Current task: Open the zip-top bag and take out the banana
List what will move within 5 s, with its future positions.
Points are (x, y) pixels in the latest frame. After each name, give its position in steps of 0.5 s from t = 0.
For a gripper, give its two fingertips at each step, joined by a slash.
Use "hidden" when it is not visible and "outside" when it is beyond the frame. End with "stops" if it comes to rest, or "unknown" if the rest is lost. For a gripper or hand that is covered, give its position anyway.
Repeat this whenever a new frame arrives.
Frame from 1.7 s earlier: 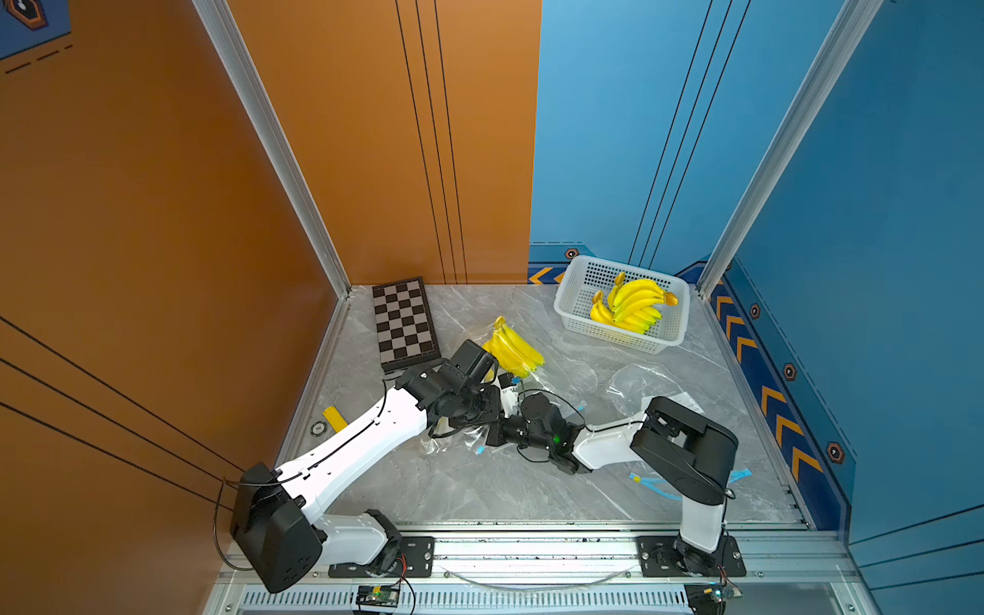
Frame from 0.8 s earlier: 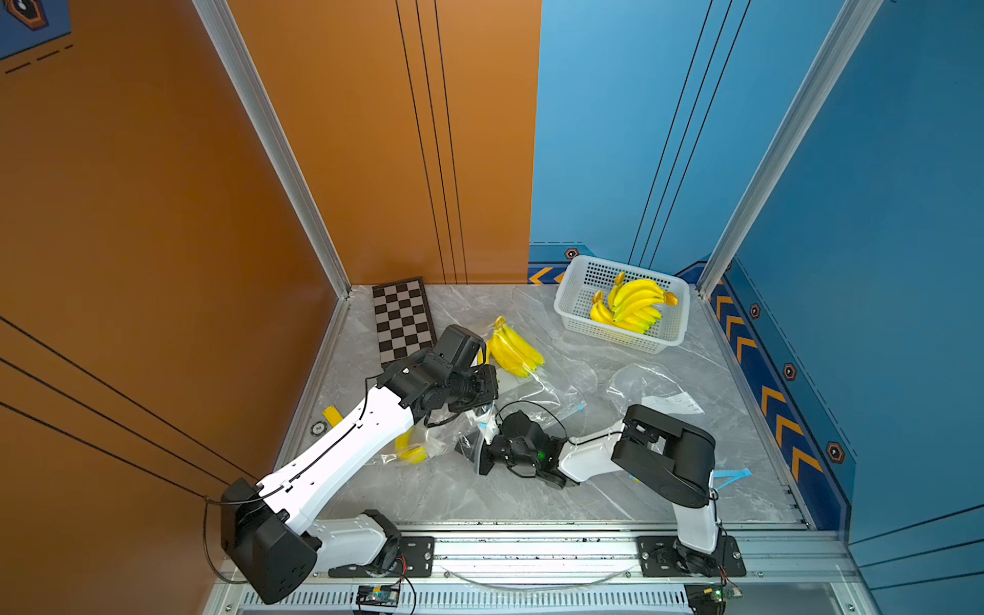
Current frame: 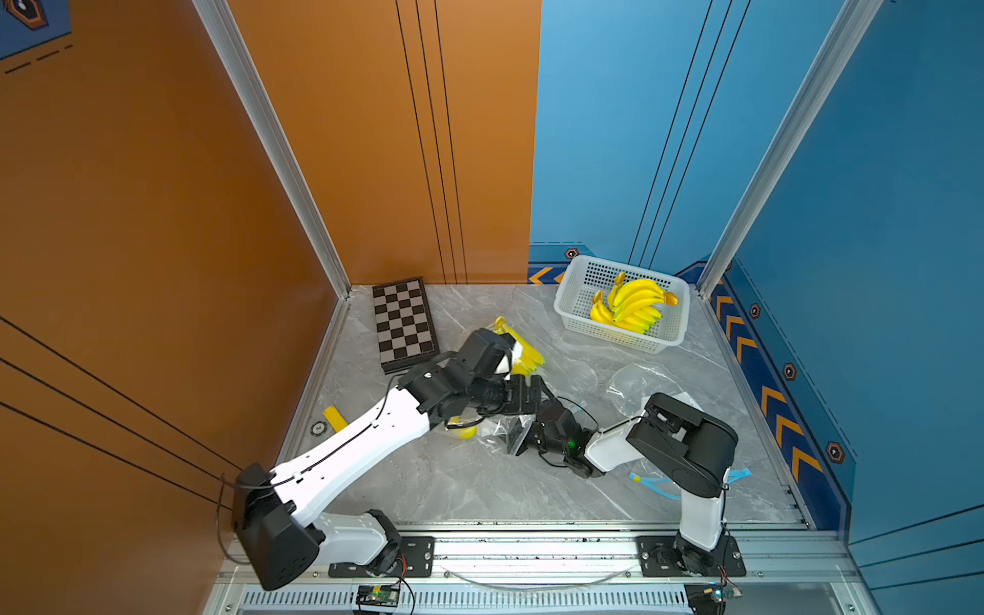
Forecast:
single yellow banana: (460, 426) (451, 419) (448, 417) (453, 404) (463, 372) (464, 362) (465, 352) (469, 348) (486, 365) (489, 381) (487, 386)
small clear zip-top bag with white label: (489, 427) (486, 420) (484, 415) (484, 405) (495, 383) (496, 374) (497, 365) (499, 360) (505, 371) (505, 385) (504, 392)
large clear zip-top bag with blue slider: (535, 369) (535, 369) (535, 369) (533, 371) (525, 379) (520, 381) (515, 383) stops
robot's left gripper: (515, 402)/(551, 398) (420, 414)/(454, 393) (411, 439)/(446, 418) (453, 383)/(453, 383) (472, 333)/(472, 333) (478, 310)/(479, 310) (474, 293)/(475, 292) (475, 322)/(475, 322) (478, 364)/(478, 364) (474, 403)/(475, 403) (474, 424)/(474, 424)
robot's right gripper: (491, 428)/(491, 427) (486, 429)/(487, 428) (483, 430)/(484, 430) (483, 426)/(483, 426) (485, 399)/(486, 399) (486, 381)/(487, 380) (487, 377)/(487, 377) (486, 364)/(489, 361) (491, 370)/(498, 369) (501, 394)/(513, 404) (496, 381)/(508, 397)

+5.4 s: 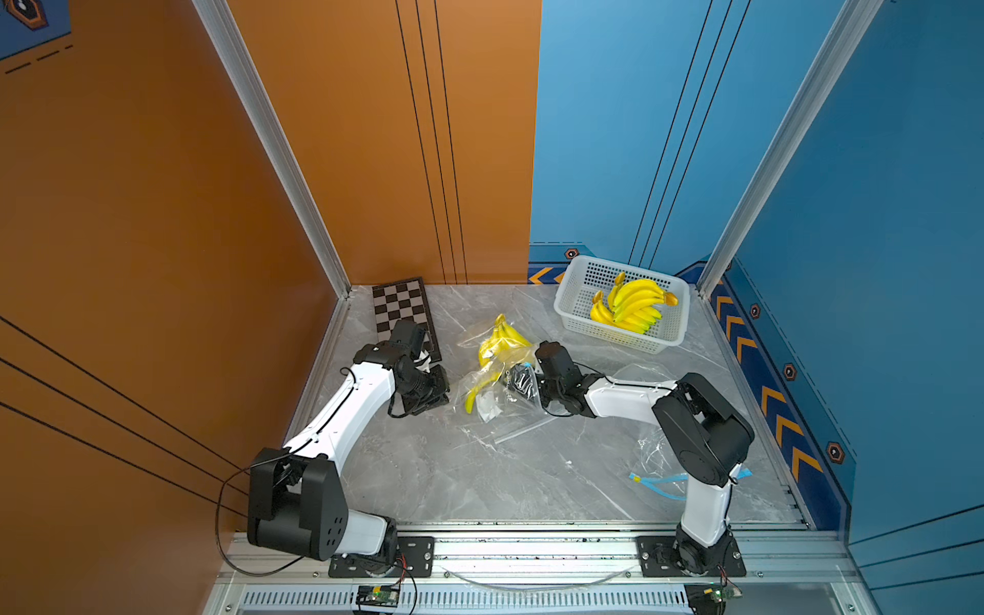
single yellow banana: (481, 386) (486, 377) (491, 369) (497, 371) (512, 380) (518, 389) (523, 393) (522, 391) (526, 386) (538, 379) (551, 372)
small clear zip-top bag with white label: (495, 391) (497, 383) (504, 374) (515, 373) (529, 379) (534, 384) (535, 384) (535, 384) (538, 382) (546, 376) (555, 370)
small bunch of yellow bananas: (504, 343) (507, 335) (512, 329) (517, 324) (520, 324) (522, 328) stops
large clear zip-top bag with blue slider: (507, 380) (510, 371) (517, 363) (523, 358) (531, 357) (539, 357) stops
robot's left gripper: (447, 401)/(448, 401) (455, 390)/(456, 390) (457, 376)/(484, 371) (488, 369)/(513, 367) (507, 380)/(513, 379) (516, 396)/(521, 394) (516, 399)/(520, 397) (513, 394)/(517, 392) (491, 382)/(494, 379) (465, 395)/(484, 378) (518, 362)/(534, 345)
robot's right gripper: (500, 379)/(518, 390) (506, 380)/(522, 386) (509, 375)/(525, 380) (511, 376)/(526, 382) (520, 378)/(538, 385) (525, 370)/(543, 380) (524, 370)/(536, 377) (531, 370)/(538, 374) (557, 362)/(565, 366) (599, 343)/(606, 348) (578, 352)/(585, 356)

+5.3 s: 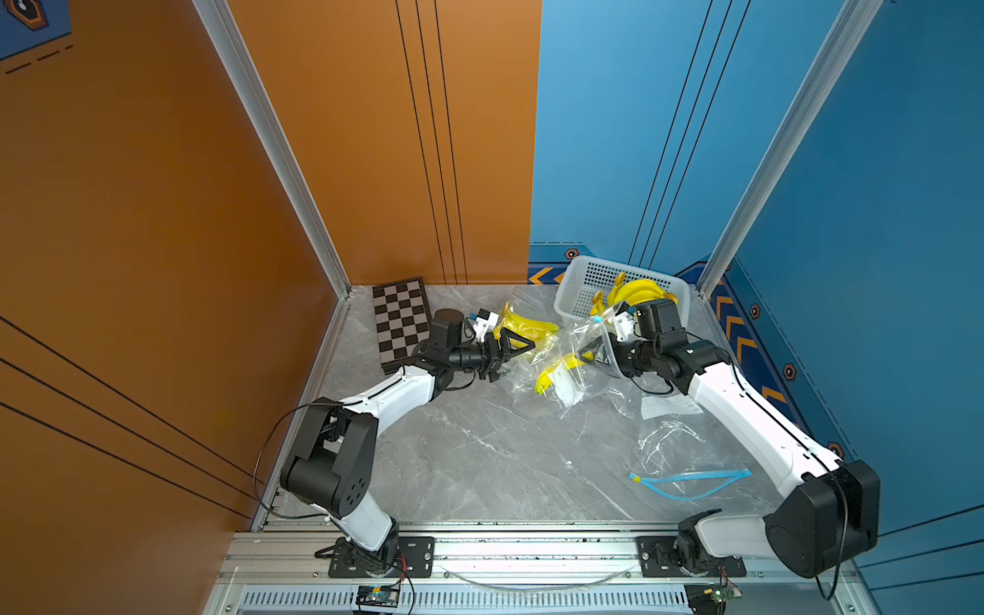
single yellow banana: (558, 367) (583, 343) (608, 319) (605, 313) (588, 312) stops
small clear zip-top bag with white label: (560, 366) (525, 366) (490, 366) (453, 390) (439, 405) stops
small bunch of yellow bananas: (526, 331) (525, 331) (525, 331) (524, 332) (524, 334) (525, 334) (526, 334) (530, 338) (540, 349) (550, 361) (561, 399)
large clear zip-top bag with blue slider: (546, 357) (546, 357) (546, 357) (546, 357) (546, 357) (546, 357) (546, 356) (549, 353) (557, 349) (564, 344) (564, 380)
clear bag with blue zip strip: (673, 434) (673, 434) (673, 434) (673, 434) (673, 434) (677, 438) (679, 445) (678, 448) (682, 450) stops
robot's left gripper: (522, 365)/(535, 346) (514, 361)/(514, 360) (457, 360)/(457, 360) (385, 387)/(390, 381) (371, 377)/(397, 348) (491, 354)/(525, 350) (473, 354)/(505, 350) (480, 358)/(499, 356) (466, 367)/(492, 362) (455, 321)/(486, 312) (476, 331)/(498, 329)
robot's right gripper: (577, 355)/(584, 359) (575, 356)/(583, 360) (610, 340)/(617, 346) (628, 290)/(641, 300) (634, 277)/(667, 292) (570, 386)/(599, 399) (577, 384)/(598, 398) (562, 365)/(575, 376) (561, 358)/(561, 358) (581, 325)/(582, 324) (588, 354)/(588, 353)

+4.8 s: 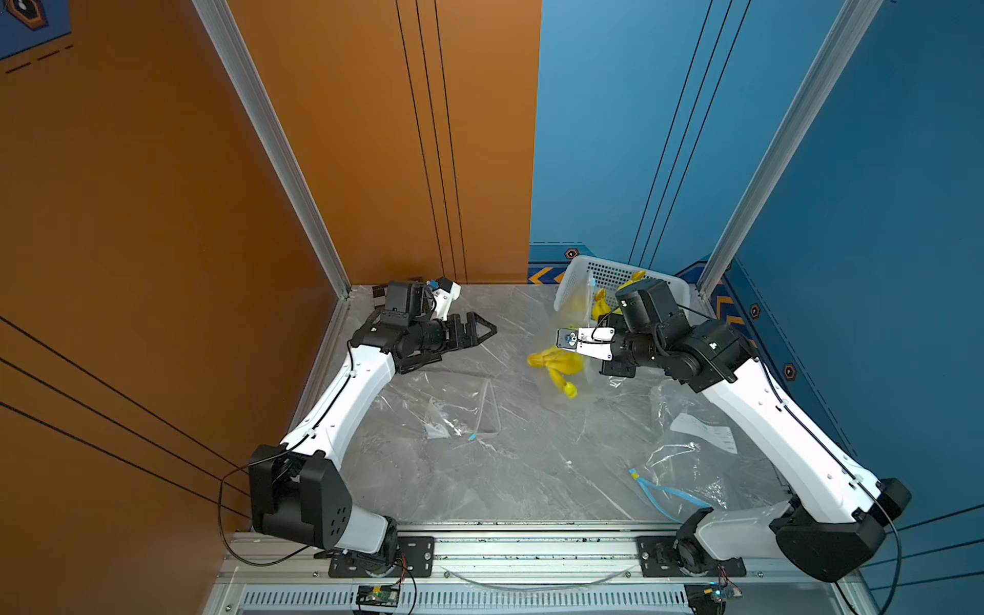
small bunch of yellow bananas: (557, 367) (562, 429) (553, 422) (573, 425) (544, 422) (559, 421) (541, 424) (505, 437) (502, 445) stops
large clear zip-top bag with blue slider: (569, 341) (557, 418) (549, 416) (562, 415) (544, 413) (551, 411) (540, 411) (518, 421) (517, 433) stops
robot's left gripper: (469, 337)/(495, 330) (506, 330)/(522, 343) (494, 332)/(503, 354) (517, 361)/(524, 388) (533, 388)/(537, 411) (533, 386)/(538, 400) (528, 379)/(529, 380) (527, 391)/(527, 391) (521, 407)/(521, 408) stops
robot's right gripper: (587, 344)/(587, 343) (579, 365)/(579, 364) (582, 370)/(582, 369) (575, 362)/(575, 361) (570, 361)/(570, 360) (571, 364)/(571, 363) (572, 367)/(572, 366) (570, 387)/(583, 345) (521, 390)/(525, 366) (505, 386)/(506, 367) (503, 395)/(503, 387)

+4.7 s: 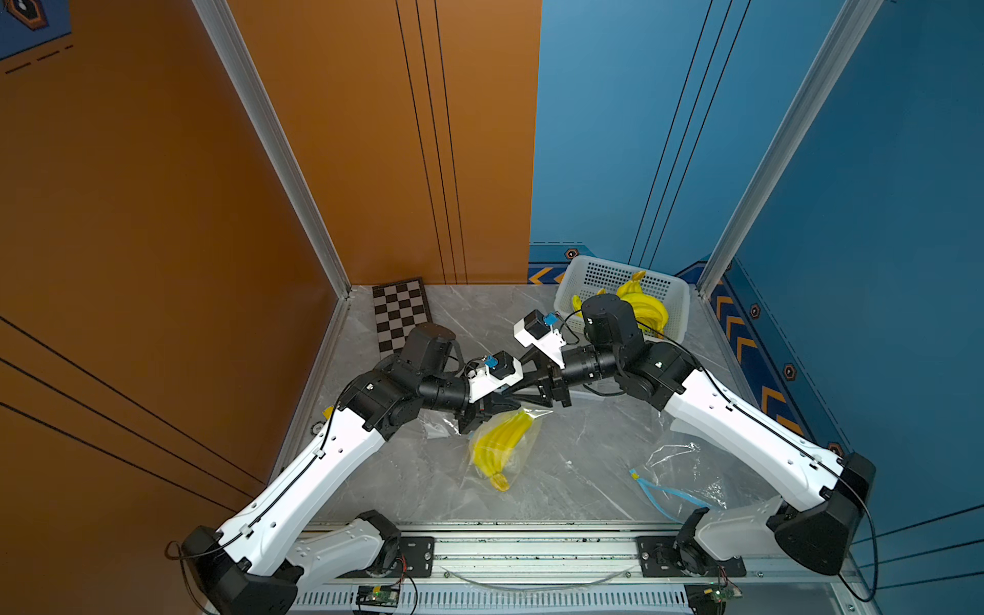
small bunch of yellow bananas: (501, 446) (499, 444) (498, 442) (500, 440) (500, 440) (501, 440) (506, 439) (514, 441) (520, 433) (524, 449) (523, 452)
large clear zip-top bag with blue slider: (517, 434) (513, 433) (510, 432) (511, 430) (512, 430) (514, 430) (516, 428) (525, 425) (532, 422) (541, 441) (542, 445)
robot's left gripper: (519, 406)/(519, 407) (517, 406)/(517, 407) (504, 393)/(505, 394) (507, 396)/(508, 397) (508, 399)/(509, 399) (508, 399)/(508, 400) (508, 390)/(508, 390) (499, 385)/(500, 386) (526, 379)/(526, 380) (532, 418)/(532, 419) (528, 416)/(528, 416)
robot's right gripper: (504, 394)/(504, 377) (503, 394)/(503, 388) (537, 390)/(538, 387) (530, 405)/(532, 387) (499, 398)/(501, 381) (500, 383)/(500, 379) (540, 384)/(541, 382) (594, 408)/(595, 405) (593, 450)/(602, 410) (578, 397)/(590, 364) (554, 420)/(554, 419)

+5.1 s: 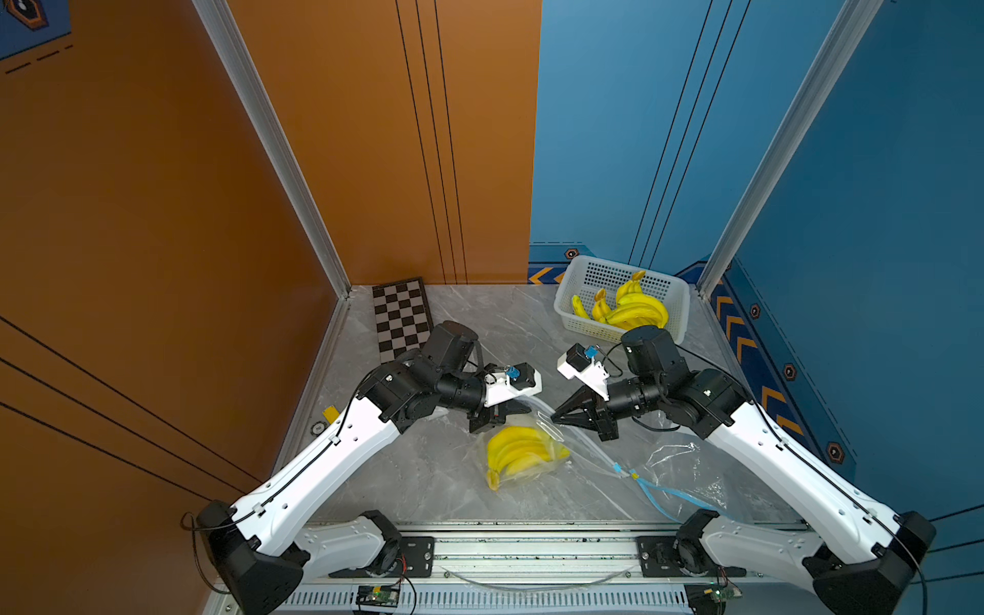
small bunch of yellow bananas: (523, 452) (546, 439) (550, 437) stops
large clear zip-top bag with blue slider: (541, 444) (551, 430) (551, 427) (554, 429) (556, 429) (556, 429) (557, 429) (555, 429) (549, 429) (558, 422) (559, 424)
robot's left gripper: (529, 409)/(529, 409) (524, 324)/(549, 355) (464, 385)/(494, 382) (522, 381)/(547, 376) (560, 375)/(561, 375) (550, 370)/(553, 370) (556, 374)/(558, 373) (554, 376)/(556, 376) (550, 377)/(552, 376) (513, 371)/(534, 366) (546, 414)/(559, 409)
robot's right gripper: (553, 418)/(553, 418) (544, 399)/(544, 398) (523, 412)/(524, 411) (529, 410)/(530, 409) (536, 420)/(558, 397) (582, 433)/(614, 417) (539, 409)/(567, 400) (534, 400)/(551, 397) (532, 411)/(533, 411) (566, 402)/(567, 402) (563, 412)/(563, 412)

